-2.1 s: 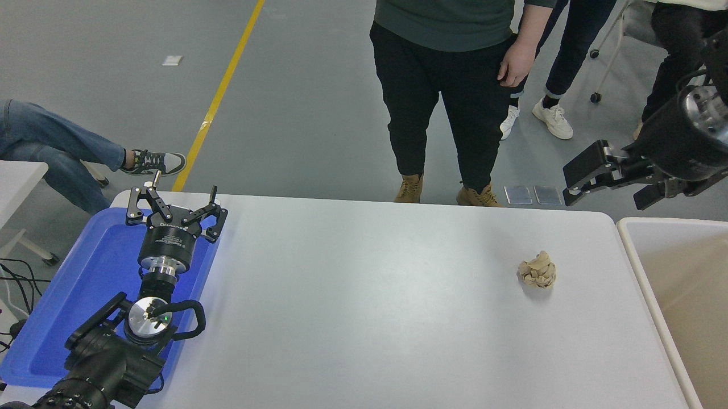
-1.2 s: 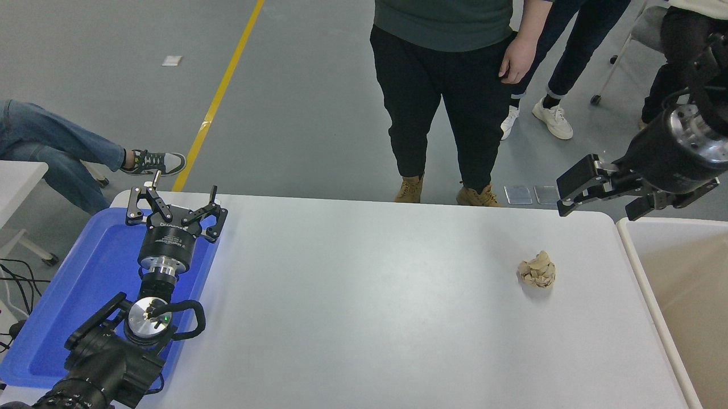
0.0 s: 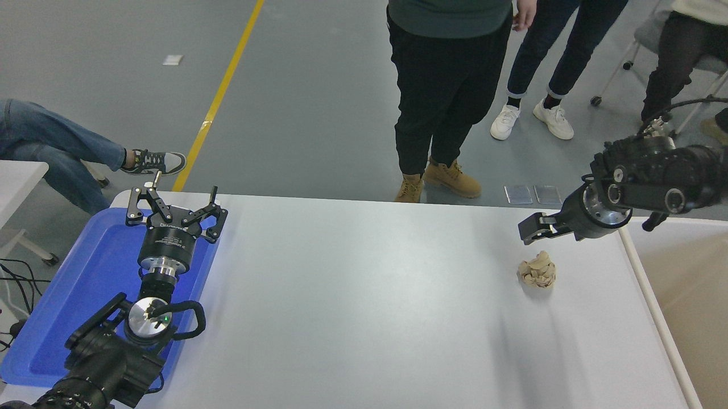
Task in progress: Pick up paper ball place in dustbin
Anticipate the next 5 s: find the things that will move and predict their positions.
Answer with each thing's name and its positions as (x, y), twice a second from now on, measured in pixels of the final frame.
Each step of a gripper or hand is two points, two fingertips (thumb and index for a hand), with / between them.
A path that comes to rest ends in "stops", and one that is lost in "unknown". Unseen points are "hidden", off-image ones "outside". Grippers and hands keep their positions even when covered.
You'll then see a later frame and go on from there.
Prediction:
crumpled brown paper ball: (537, 272) (537, 272) (537, 272) (537, 272) (538, 272) (538, 277) (544, 273) (573, 252) (614, 226) (655, 204) (709, 201)
white paper cup: hidden hidden hidden hidden (503, 0) (501, 0) (484, 0) hidden hidden hidden hidden
human hand on the left: outside outside outside outside (487, 0)/(500, 3) (485, 0)/(498, 3) (467, 0)/(480, 2) outside outside outside outside
human hand on the right: (514, 24)/(518, 31) (534, 38)/(537, 45) (541, 43)/(545, 50) (539, 54)/(543, 61) (536, 76)/(541, 82) (540, 85)/(546, 93) (535, 95)/(541, 103) (538, 115)/(543, 123) (505, 112)/(510, 121) (439, 90)/(446, 98) (407, 76)/(413, 83)
robot's right gripper: (530, 237)/(578, 234) (523, 245)/(567, 241) (520, 246)/(563, 243) (520, 252)/(562, 250) (528, 262)/(558, 260) (539, 268)/(539, 268) (540, 269)/(540, 269) (565, 244)/(565, 244) (608, 204)/(608, 204) (648, 182)/(648, 182) (707, 182)/(707, 182)

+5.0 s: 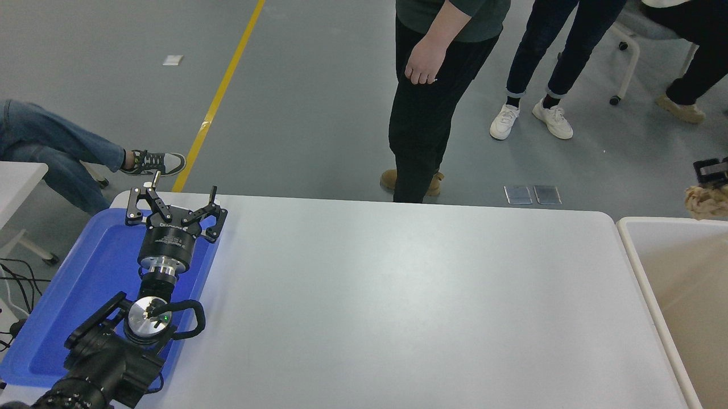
crumpled brown paper ball: (710, 201) hidden hidden (727, 292) (721, 309) hidden hidden hidden hidden hidden hidden
white paper cup: hidden hidden hidden (289, 5) (309, 11) hidden hidden hidden hidden (607, 15) (658, 34)
human hand on the left: outside outside outside (272, 0)/(287, 7) (298, 0)/(316, 5) (362, 0)/(378, 4) outside outside (551, 0)/(564, 1) (588, 5)/(608, 14) (646, 23)/(668, 41)
human hand on the right: (406, 76)/(413, 83) (412, 106)/(420, 113) (325, 116)/(333, 124) (411, 115)/(418, 121) (352, 83)/(357, 90) (379, 58)/(382, 66) (417, 41)/(420, 49) (423, 38)/(424, 44) outside (557, 70)/(559, 80) (613, 92)/(615, 102)
robot's right gripper: (709, 181)/(709, 181) outside outside outside outside (707, 288)/outside (698, 266)/outside (663, 199)/(695, 232) (628, 148)/(634, 188) (609, 130)/(590, 173) (563, 128)/(530, 166)

